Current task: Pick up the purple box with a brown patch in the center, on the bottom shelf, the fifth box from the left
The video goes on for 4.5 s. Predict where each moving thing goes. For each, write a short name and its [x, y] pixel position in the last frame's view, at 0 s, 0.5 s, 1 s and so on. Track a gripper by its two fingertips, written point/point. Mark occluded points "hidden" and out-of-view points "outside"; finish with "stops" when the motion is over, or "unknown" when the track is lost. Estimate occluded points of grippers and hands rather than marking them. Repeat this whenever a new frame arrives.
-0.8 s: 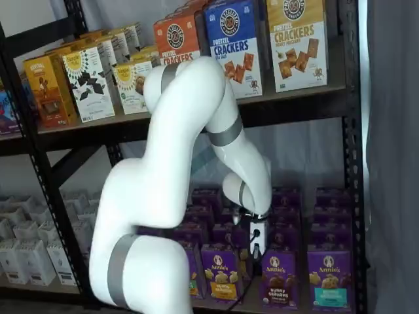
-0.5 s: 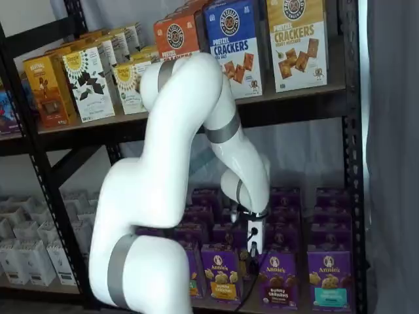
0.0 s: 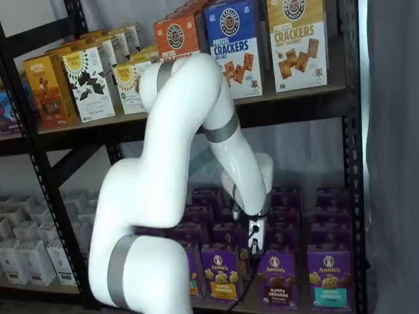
purple chocolate Bunny Grahams box: [278, 279] [278, 279] [278, 279] [278, 279] [278, 279] [278, 279] [278, 280] [277, 281] [271, 283] [264, 287]
gripper: [254, 264]/[257, 241] [260, 260]/[263, 237] [266, 264]/[268, 243] [268, 269]/[270, 249] [268, 269]/[270, 253] [268, 269]/[269, 255] [268, 267]/[269, 258] [268, 266]/[268, 260] [263, 269]/[264, 262] [253, 270]/[254, 264]

